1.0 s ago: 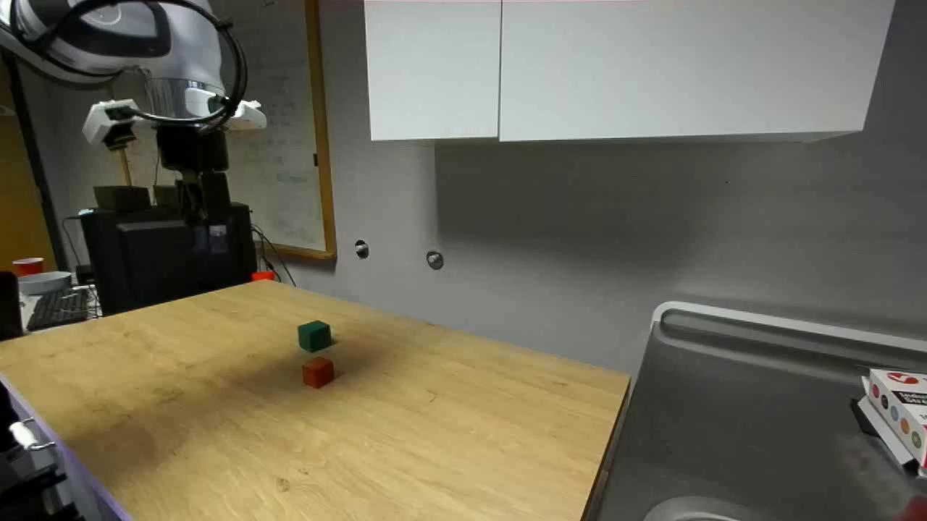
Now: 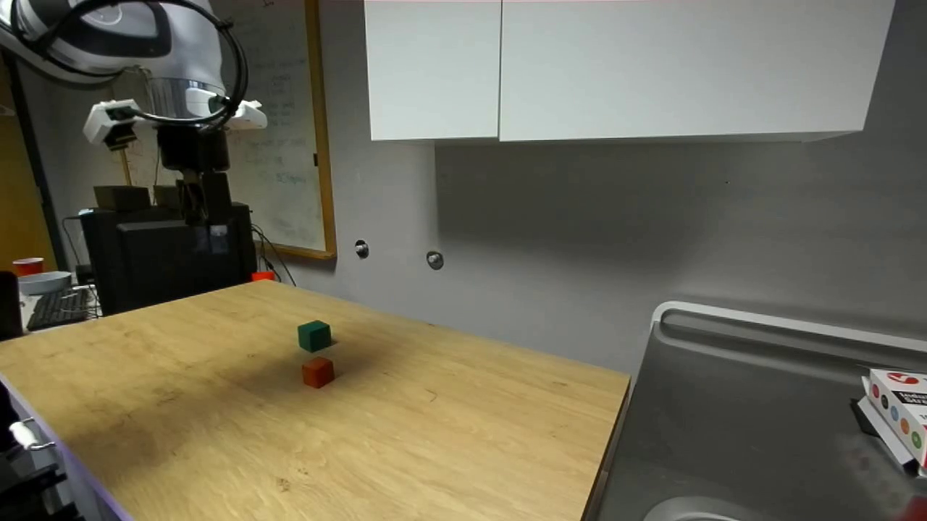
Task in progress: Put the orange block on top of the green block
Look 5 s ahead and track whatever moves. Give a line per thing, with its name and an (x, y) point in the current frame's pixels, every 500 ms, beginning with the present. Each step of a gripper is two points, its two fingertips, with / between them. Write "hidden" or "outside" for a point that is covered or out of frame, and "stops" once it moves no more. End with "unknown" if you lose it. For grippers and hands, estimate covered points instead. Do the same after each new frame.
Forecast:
orange block: (317, 372) (317, 372) (317, 372) (317, 372) (317, 372) (321, 371) (330, 342) (322, 330) (314, 318) (307, 309) (307, 314)
gripper: (219, 253)/(201, 250) (264, 266)/(245, 261) (314, 306)/(294, 295) (319, 346)/(298, 329) (323, 378)/(303, 358) (321, 387)/(311, 377) (333, 354)/(321, 347) (324, 325)/(311, 320) (312, 314)/(298, 311) (312, 321)/(298, 318) (316, 325)/(298, 321)

